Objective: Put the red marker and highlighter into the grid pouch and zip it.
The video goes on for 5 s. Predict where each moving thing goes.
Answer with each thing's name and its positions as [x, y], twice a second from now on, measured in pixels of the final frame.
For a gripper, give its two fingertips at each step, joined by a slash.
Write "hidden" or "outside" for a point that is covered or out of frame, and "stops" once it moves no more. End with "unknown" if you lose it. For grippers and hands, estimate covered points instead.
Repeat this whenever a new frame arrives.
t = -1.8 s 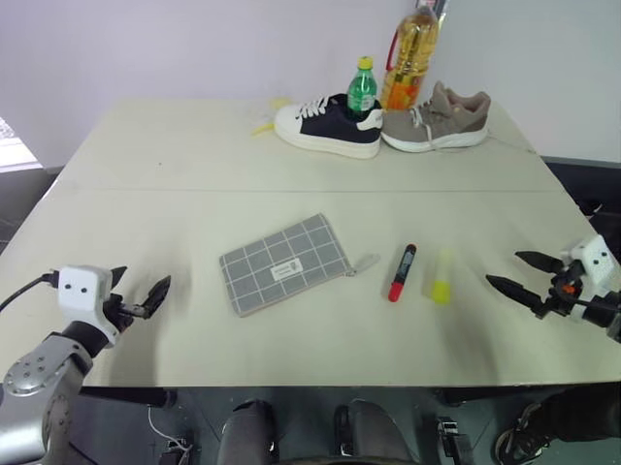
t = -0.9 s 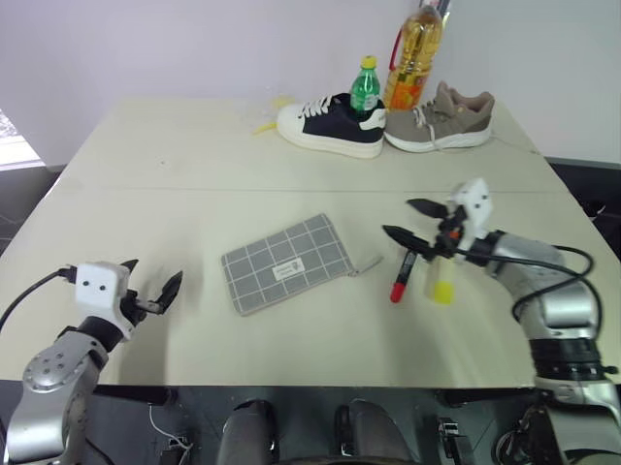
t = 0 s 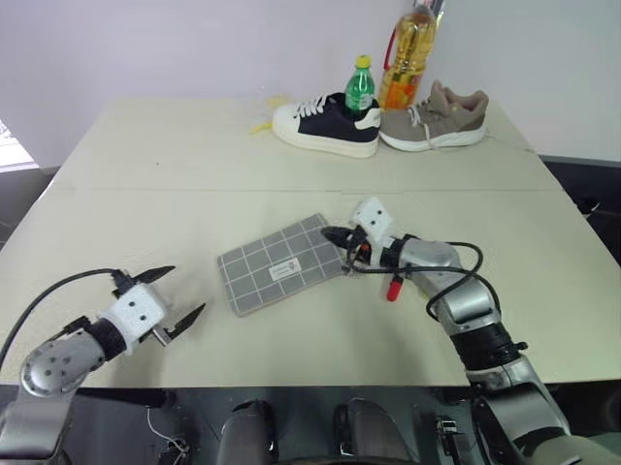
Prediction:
gray grid pouch: [285, 264] [282, 263] [284, 249] [286, 232] [289, 224] [290, 229] [315, 225] [342, 224] [343, 223] [328, 217] [317, 215]
red marker: [402, 273] [402, 273] [402, 273] [402, 273] [402, 273] [402, 273] [402, 273] [402, 273] [402, 273] [402, 273] [398, 254]
left gripper: [176, 266]/[206, 303] [215, 254]/[227, 299] [232, 251]/[238, 282] [242, 249]/[248, 262] [250, 251]/[254, 253] [253, 256]/[258, 258] [281, 249]/[286, 251] [305, 241]/[310, 243] [303, 239]/[308, 242] [290, 236]/[295, 239] [278, 235]/[283, 238]
right gripper: [320, 231]/[337, 247] [311, 251]/[317, 256] [321, 246]/[330, 240] [336, 236]/[351, 218] [339, 225]/[356, 204] [331, 219]/[342, 208] [323, 233]/[325, 230] [312, 249]/[313, 245] [328, 263]/[332, 245] [373, 272]/[383, 243] [387, 253]/[397, 232]

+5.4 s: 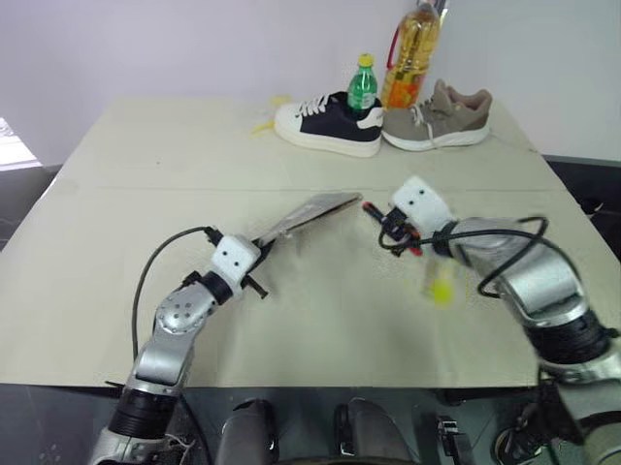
gray grid pouch: [310, 216] [309, 215] [318, 219] [326, 224] [337, 227] [348, 226] [342, 225] [335, 224] [342, 231] [333, 217] [327, 202]
red marker: [392, 229] [376, 210] [360, 213] [348, 218] [342, 222] hidden hidden hidden hidden hidden hidden
yellow highlighter: [442, 276] [442, 276] [442, 276] [442, 276] [442, 276] [442, 274] [425, 252] [391, 223] [364, 229] [342, 214] hidden
left gripper: [271, 235]/[276, 238] [271, 237]/[276, 240] [278, 240]/[283, 243] [284, 243]/[290, 246] [293, 244]/[299, 247] [303, 242]/[309, 245] [299, 242]/[303, 245] [293, 242]/[298, 245] [299, 249]/[304, 253] [294, 234]/[300, 237] [291, 221]/[297, 223]
right gripper: [382, 223]/[387, 218] [369, 210]/[371, 204] [363, 212]/[366, 196] [368, 216]/[374, 182] [387, 238]/[398, 195] [423, 273]/[439, 243] [417, 254]/[425, 246] [390, 227]/[392, 214] [364, 222]/[365, 217] [345, 215]/[356, 187] [311, 227]/[329, 198]

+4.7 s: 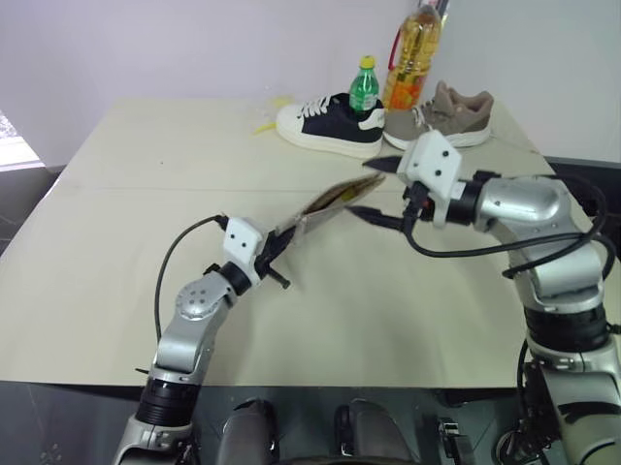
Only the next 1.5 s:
gray grid pouch: [328, 205] [326, 200] [322, 216] [317, 232]
left gripper: [290, 224]/[296, 226] [291, 220]/[297, 222] [281, 234]/[287, 236] [271, 248]/[277, 251]
right gripper: [344, 207]/[362, 164] [288, 240]/[307, 221] [347, 217]/[359, 205] [407, 193]/[411, 189]

